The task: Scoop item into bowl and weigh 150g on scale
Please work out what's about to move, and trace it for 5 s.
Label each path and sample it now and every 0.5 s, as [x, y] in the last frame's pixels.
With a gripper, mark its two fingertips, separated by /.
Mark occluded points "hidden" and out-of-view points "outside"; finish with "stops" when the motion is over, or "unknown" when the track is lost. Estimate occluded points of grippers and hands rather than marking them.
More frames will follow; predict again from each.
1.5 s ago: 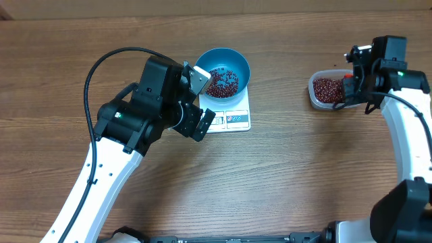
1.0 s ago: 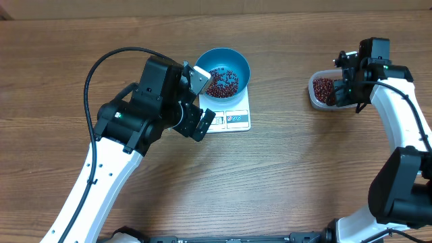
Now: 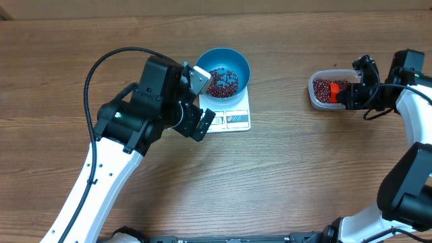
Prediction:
red measuring scoop: [337, 93] [336, 93] [335, 93] [335, 92] [336, 91] [338, 89] [344, 85] [345, 79] [331, 71] [276, 61] [255, 62]
robot's right gripper: [338, 98]/[338, 98] [334, 99]/[334, 99] [335, 99]/[335, 99] [338, 100]/[338, 100] [346, 100]/[346, 100] [353, 99]/[353, 99] [361, 96]/[361, 96] [363, 90]/[363, 90] [347, 84]/[347, 84] [292, 69]/[292, 69] [254, 67]/[254, 67]

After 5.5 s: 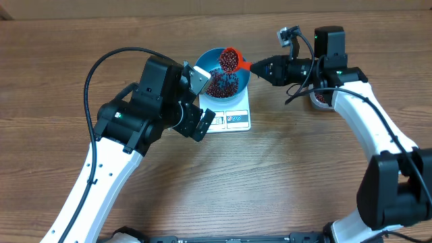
robot's right gripper: [253, 69]/[253, 69] [254, 69]/[254, 69] [253, 72]/[254, 72] [251, 74]/[251, 74] [251, 73]/[251, 73] [248, 76]/[248, 76] [250, 75]/[250, 75] [250, 75]/[250, 75] [242, 78]/[242, 78] stops

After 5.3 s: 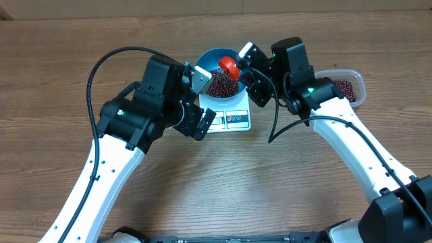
red measuring scoop: [231, 69] [232, 69] [234, 66] [271, 58] [346, 69] [349, 77] hidden hidden [331, 93] stops
robot's right gripper: [244, 79]/[244, 79] [244, 81]/[244, 81] [244, 81]/[244, 81] [287, 59]/[287, 59] [349, 83]/[349, 83] [351, 92]/[351, 92] [337, 99]/[338, 99] [334, 99]/[334, 99] [332, 99]/[332, 99] [341, 102]/[341, 102] [338, 102]/[338, 102]

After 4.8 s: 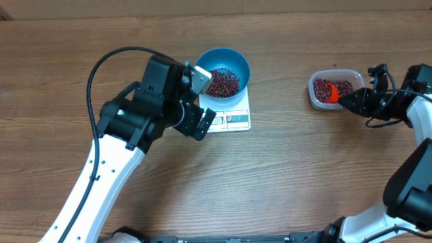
red measuring scoop: [335, 95] [334, 93] [339, 90] [347, 86] [334, 74] [292, 52] [251, 46] [235, 54] [234, 60] [233, 61] [235, 63]
robot's right gripper: [340, 102]/[340, 102] [341, 102]/[341, 102] [353, 98]/[353, 98] [365, 97]/[365, 97] [357, 88]/[357, 88] [296, 55]/[296, 55] [275, 53]/[275, 53] [255, 62]/[255, 62] [249, 69]/[249, 69] stops

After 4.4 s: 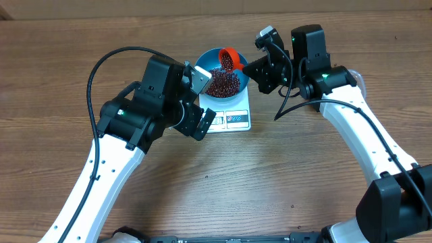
red measuring scoop: [233, 61] [235, 63] [237, 65] [235, 69] [229, 73] [282, 50] [332, 72] [338, 83] [335, 88] [333, 93] [347, 90]
robot's right gripper: [247, 70]/[247, 70] [248, 69]/[248, 69] [248, 76]/[248, 76] [243, 79]/[243, 79] [241, 82]/[241, 82] [276, 62]/[276, 62] [344, 86]/[344, 86] [338, 98]/[338, 98] [336, 96]/[336, 96] [341, 97]/[341, 97] [360, 97]/[360, 97]

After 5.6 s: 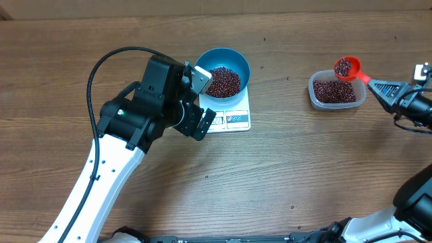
red measuring scoop: [352, 72] [293, 61] [246, 62] [232, 70] [237, 73] [236, 71] [236, 72] [235, 70] [234, 71] [235, 71] [233, 75]
robot's right gripper: [367, 84]/[367, 84] [310, 71]/[310, 71] [262, 70]/[262, 70] [248, 76]/[248, 76] [251, 80]/[251, 80] [249, 77]/[249, 77] [248, 77]/[248, 77] [247, 82]/[247, 82] stops

